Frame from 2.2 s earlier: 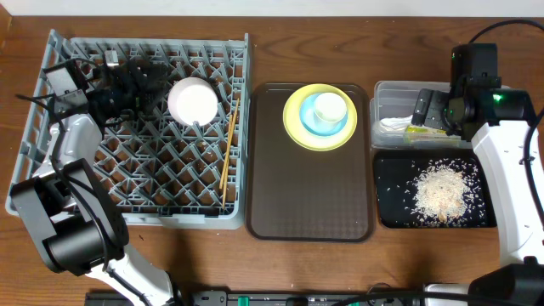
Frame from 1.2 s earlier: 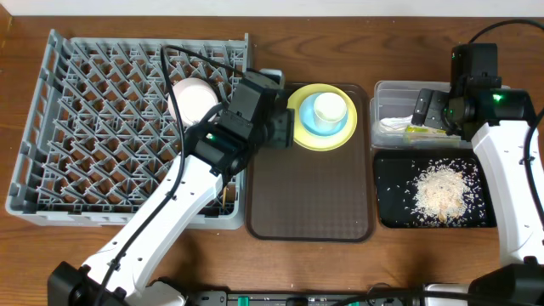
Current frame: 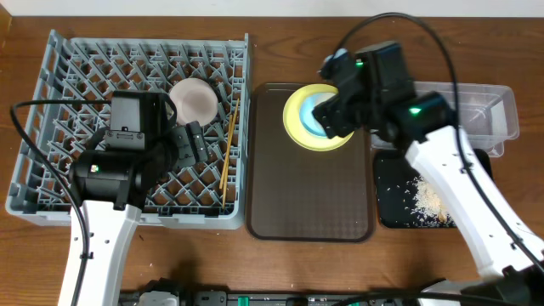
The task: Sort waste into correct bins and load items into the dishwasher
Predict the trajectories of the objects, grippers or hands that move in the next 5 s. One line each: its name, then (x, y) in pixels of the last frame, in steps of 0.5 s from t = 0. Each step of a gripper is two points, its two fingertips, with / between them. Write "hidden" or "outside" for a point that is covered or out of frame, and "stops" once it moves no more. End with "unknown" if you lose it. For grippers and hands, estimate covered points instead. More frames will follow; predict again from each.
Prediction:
white cup: (330, 109) hidden hidden (322, 70) (337, 78) (286, 100) (272, 102) (270, 103) (273, 103) (264, 99) (218, 86)
robot's left gripper: (162, 149)/(203, 138) (162, 151)/(203, 140) (162, 152)/(203, 141) (213, 119)/(249, 119) (263, 99)/(272, 136) (265, 99)/(272, 139) (270, 103)/(275, 138) (271, 108)/(275, 136) (270, 107)/(274, 134) (268, 105)/(272, 132) (207, 85)/(216, 100)
robot's right gripper: (313, 114)/(342, 95) (308, 126)/(321, 117) (317, 119)/(317, 119) (333, 62)/(333, 62) (350, 96)/(350, 96) (305, 114)/(305, 114) (290, 118)/(290, 118) (288, 124)/(286, 117) (314, 88)/(314, 88) (287, 114)/(287, 113) (348, 78)/(353, 73)

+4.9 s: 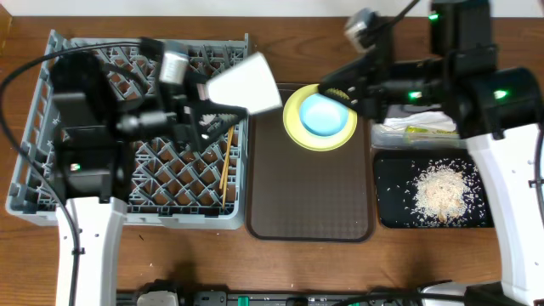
white cup: (244, 86) (176, 96) (169, 125) (162, 154) (163, 165) (166, 170) stops
light blue bowl: (323, 114) (323, 114) (323, 114) (323, 114) (323, 114) (323, 114) (323, 114) (323, 114) (323, 113) (322, 105) (320, 70)
robot's left gripper: (234, 88)/(241, 110) (148, 141)/(167, 126) (130, 174)/(155, 157) (146, 176)/(171, 160) (141, 178)/(175, 157) (136, 172)/(172, 151) (153, 167)/(186, 145) (153, 167)/(186, 145) (153, 167)/(186, 145) (153, 167)/(186, 145) (186, 145)/(210, 132)
robot's right gripper: (324, 87)/(327, 81) (391, 79)/(401, 76) (406, 82)/(418, 80) (407, 82)/(420, 80) (402, 86)/(432, 81) (393, 85)/(427, 78) (310, 113)/(333, 102) (303, 117)/(323, 105) (298, 132)/(315, 122) (305, 122)/(305, 122) (311, 77)/(311, 77)

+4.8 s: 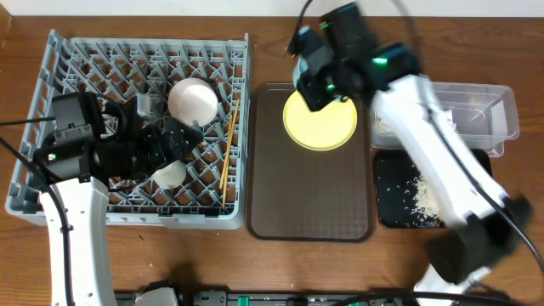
light blue bowl: (314, 73) (332, 64) (323, 67) (317, 85) (310, 102) (304, 119) (305, 117) (306, 116) (281, 130) (261, 141) (252, 129)
robot's left gripper: (172, 153)/(201, 136) (200, 137)/(217, 133) (201, 134)/(217, 132) (142, 152)/(158, 135) (168, 156)/(192, 144) (192, 144)/(223, 140) (191, 145)/(222, 140) (185, 146)/(218, 140) (211, 136)/(237, 134) (234, 136)/(243, 135) (225, 127)/(227, 127)
robot's right gripper: (300, 87)/(300, 87) (323, 78)/(323, 78) (314, 82)/(314, 82) (258, 97)/(258, 97) (306, 126)/(306, 126) (296, 140)/(304, 134) (317, 112)/(335, 104) (326, 101)/(326, 101) (295, 110)/(295, 110) (278, 117)/(278, 117) (277, 113)/(298, 97)

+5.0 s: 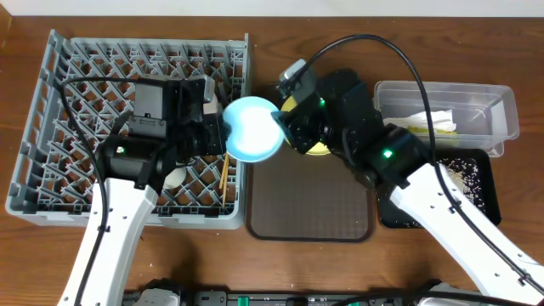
light blue bowl: (252, 129) (201, 118) (169, 114) (176, 123) (175, 128) (173, 132) (168, 131) (184, 141) (193, 149) (195, 153) (198, 157)
robot's left gripper: (225, 127)/(227, 127) (124, 99)/(126, 99) (147, 116)/(149, 116) (159, 129)/(160, 129) (159, 130)/(160, 130) (157, 135)/(158, 135) (152, 133)/(153, 133) (163, 143)/(169, 143) (177, 154)/(200, 157) (210, 147)/(237, 146) (212, 153)/(216, 152)
robot's right gripper: (277, 113)/(298, 97) (365, 90)/(415, 81) (388, 90)/(440, 85) (388, 91)/(440, 86) (388, 92)/(440, 87) (388, 92)/(440, 87) (388, 92)/(440, 87) (388, 92)/(440, 87) (387, 92)/(439, 88) (398, 91)/(451, 88) (405, 93)/(458, 92)

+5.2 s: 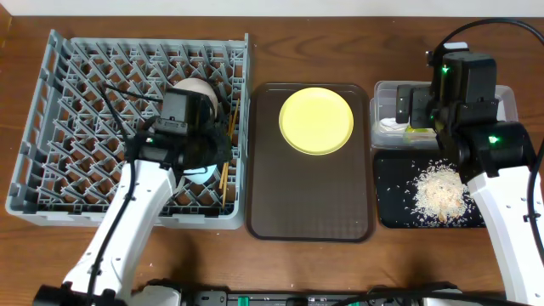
yellow plate: (316, 121) (316, 121) (315, 122) (298, 141) (292, 144) (292, 144) (301, 117) (228, 79) (221, 78) (221, 92) (223, 101)
robot's left gripper: (225, 148)/(228, 147) (302, 121)/(308, 121) (302, 142)/(307, 143) (269, 164)/(274, 165) (324, 138)/(343, 145) (322, 153)/(333, 158) (338, 146)/(340, 146) (227, 56)/(228, 56) (212, 50)/(212, 49) (214, 66)/(215, 66) (215, 80)/(215, 79)

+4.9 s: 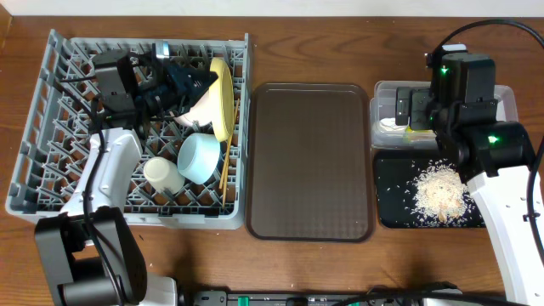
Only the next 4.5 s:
yellow plate: (221, 99) (231, 105) (235, 104) stops
robot's left gripper: (214, 76)/(215, 75) (216, 87)/(221, 82) (184, 78)/(201, 68) (166, 103)/(190, 86) (165, 104)/(190, 86) (165, 104)/(190, 86) (165, 104)/(190, 86) (165, 104)/(190, 86) (158, 107)/(184, 88) (125, 155)/(160, 134)
robot's right gripper: (404, 96)/(457, 94) (404, 96)/(457, 94) (404, 95)/(457, 94) (404, 96)/(457, 94) (461, 73)/(531, 80) (422, 159)/(477, 161) (401, 174)/(449, 174) stops

